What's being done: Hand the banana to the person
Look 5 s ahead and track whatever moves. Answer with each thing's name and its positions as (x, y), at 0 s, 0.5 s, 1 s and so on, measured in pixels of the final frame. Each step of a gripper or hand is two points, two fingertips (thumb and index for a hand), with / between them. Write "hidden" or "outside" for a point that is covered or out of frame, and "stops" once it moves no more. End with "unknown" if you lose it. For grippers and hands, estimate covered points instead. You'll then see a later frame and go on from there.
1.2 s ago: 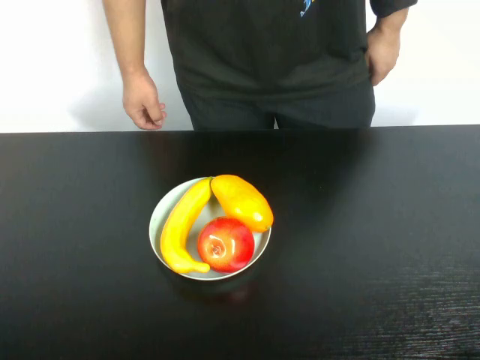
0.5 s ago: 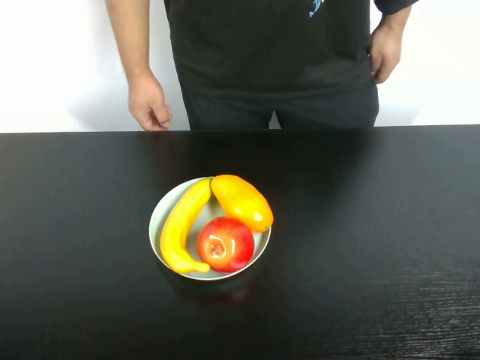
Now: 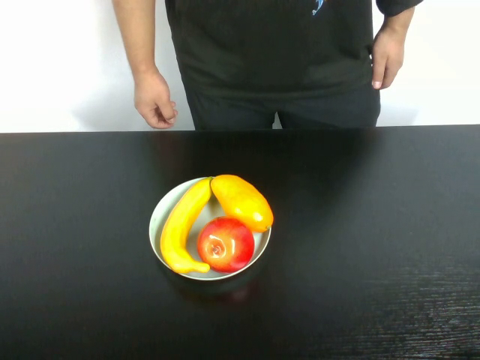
yellow banana: (182, 226) (182, 226) (182, 226) (182, 226) (182, 226) (182, 226) (176, 216) (169, 206) (176, 167) (204, 85) (240, 135)
red apple: (226, 245) (226, 245) (226, 245) (226, 245) (226, 245) (226, 245) (223, 246) (219, 247) (209, 246) (187, 243) (211, 249)
black robot gripper: outside outside outside outside outside (164, 205)/(200, 220) (161, 200)/(190, 214) (157, 194)/(181, 209) (166, 159)/(187, 178) (193, 81)/(218, 108) (232, 132)/(253, 154)
hand on the left: (172, 121)/(169, 126) (168, 124)/(165, 128) (167, 123)/(164, 127) (168, 122)/(165, 127) (170, 122)/(167, 126) (172, 121)/(168, 126) (173, 120)/(170, 125) (175, 119)/(171, 125) (180, 134)/(198, 148) (193, 173)/(262, 205) (187, 164)/(262, 196)
hand on the right: (377, 86)/(383, 88) (375, 88)/(382, 89) (373, 88)/(381, 90) (374, 88)/(381, 90) (375, 88)/(382, 89) (376, 87)/(383, 88) (376, 87)/(383, 88) (376, 87)/(383, 88) (379, 81)/(382, 84) (384, 67)/(379, 72) (387, 66)/(378, 72)

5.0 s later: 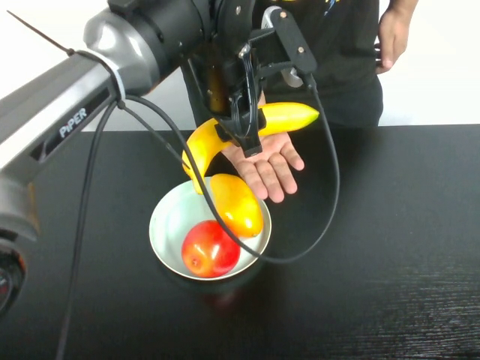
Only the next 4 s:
yellow banana: (240, 135) (239, 143) (233, 147) (240, 146) (243, 146) (239, 146) (235, 147) (233, 147) (231, 148)
red apple: (211, 249) (199, 247) (198, 247) (207, 249) (198, 247) (202, 248) stops
black robot gripper: (232, 132)/(253, 154) (235, 133)/(257, 153) (233, 130)/(256, 148) (156, 128)/(201, 131) (41, 199)/(59, 223) (4, 221)/(22, 230) outside outside outside
hand on the left: (187, 164)/(262, 196) (179, 160)/(254, 189) (198, 149)/(231, 175) (199, 151)/(241, 166) (221, 142)/(238, 154) (223, 141)/(233, 151) (219, 142)/(229, 152) (216, 143)/(227, 153) (213, 144)/(225, 153)
hand on the right: (387, 66)/(378, 72) (391, 64)/(379, 71) (390, 64)/(379, 71) (380, 64)/(380, 70) (379, 64)/(380, 70) stops

